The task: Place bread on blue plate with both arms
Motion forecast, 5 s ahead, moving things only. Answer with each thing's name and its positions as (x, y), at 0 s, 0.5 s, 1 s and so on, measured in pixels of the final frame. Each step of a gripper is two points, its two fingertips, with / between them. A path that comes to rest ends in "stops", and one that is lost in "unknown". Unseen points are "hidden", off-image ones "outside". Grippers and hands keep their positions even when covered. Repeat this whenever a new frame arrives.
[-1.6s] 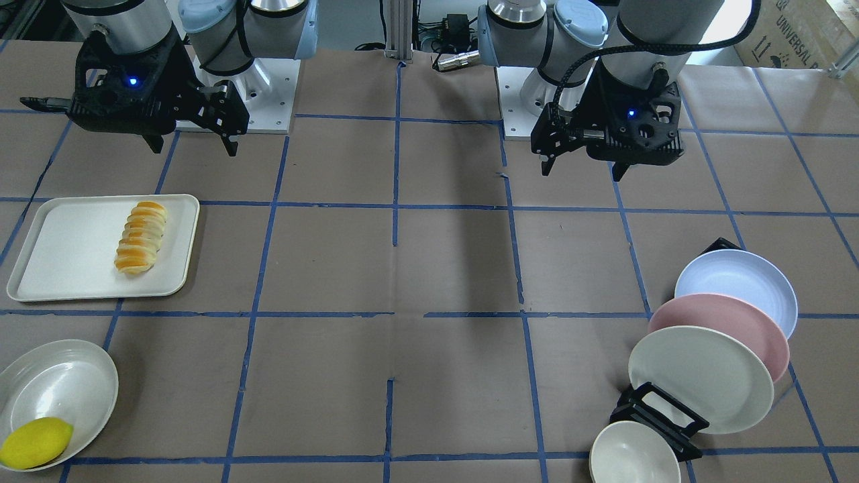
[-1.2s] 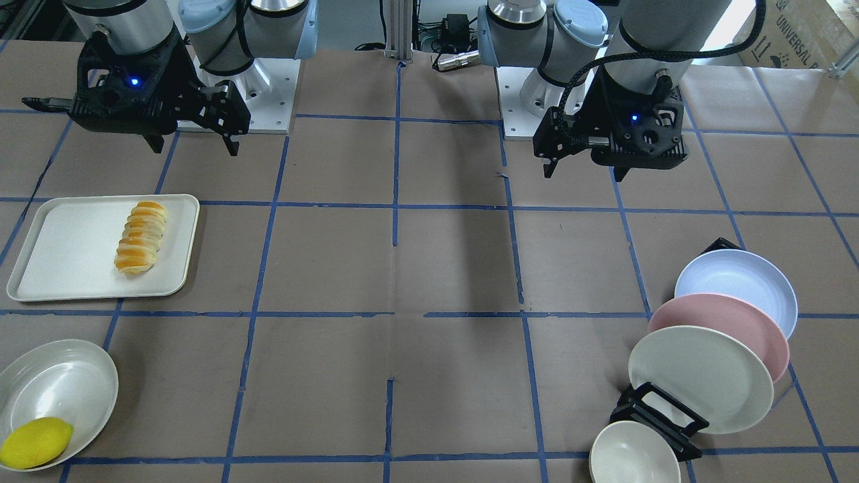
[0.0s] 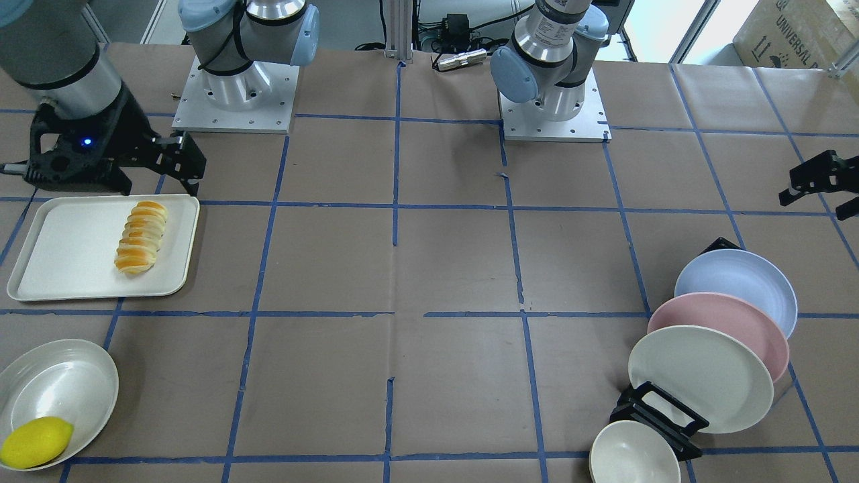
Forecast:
ridged golden bread loaf: (141, 236) (141, 236) (141, 236) (141, 236) (141, 236) (138, 235) (130, 232) (122, 230) (108, 219) (90, 198) (159, 194)
blue plate: (735, 295) (735, 295) (735, 295) (736, 295) (736, 291) (717, 275) (663, 237) (609, 200) (555, 188) (495, 207) (430, 274)
robot's left gripper: (833, 215)/(780, 202) outside/(816, 259) (826, 319)/(789, 304) (796, 328)/(769, 316) (788, 320)/(786, 319) (793, 289)/(791, 288) (773, 230)/(771, 230) (692, 195)/(690, 194) (596, 205)/(593, 204) (514, 253)/(511, 253) (462, 313)/(460, 313)
robot's right gripper: (196, 191)/(133, 190) (148, 220)/(96, 221) (140, 237)/(95, 234) (156, 254)/(115, 251) (155, 250)/(114, 246) (160, 244)/(120, 240) (160, 243)/(123, 240) (141, 242)/(134, 242) (105, 218)/(99, 218) (100, 190)/(93, 190) (175, 185)/(168, 185)

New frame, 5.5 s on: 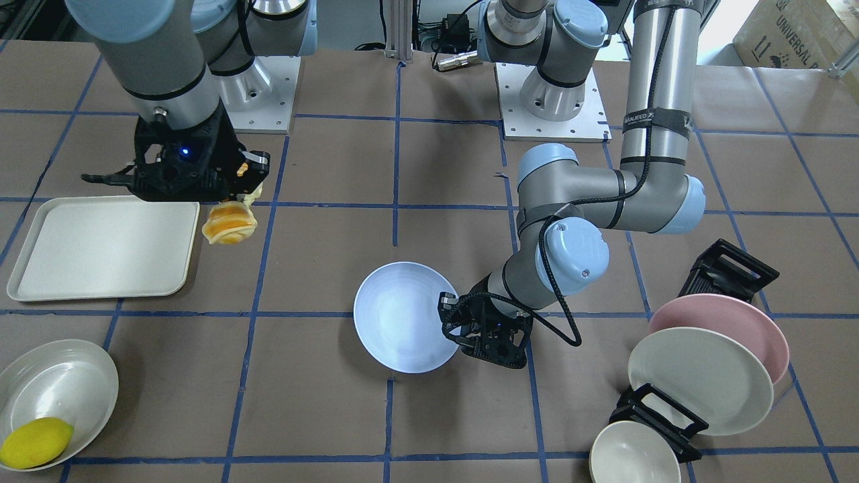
ridged golden bread loaf: (236, 208) (305, 246) (368, 290) (402, 317) (410, 315) (418, 313) (422, 314) stops
robot's left gripper: (457, 331)/(450, 329) (490, 327)/(449, 317) (571, 278)/(514, 272) (616, 235)/(554, 233) (613, 198)/(549, 193) (611, 187)/(545, 181) (623, 187)/(557, 182) stops
robot's right gripper: (240, 206)/(233, 206) (304, 237)/(298, 237) (363, 285)/(357, 286) (403, 317)/(398, 318) (405, 314)/(399, 315) (413, 309)/(395, 312) (429, 302)/(379, 312) (392, 309)/(333, 316) (273, 307)/(199, 302) (200, 271)/(117, 259) (227, 212)/(151, 207)

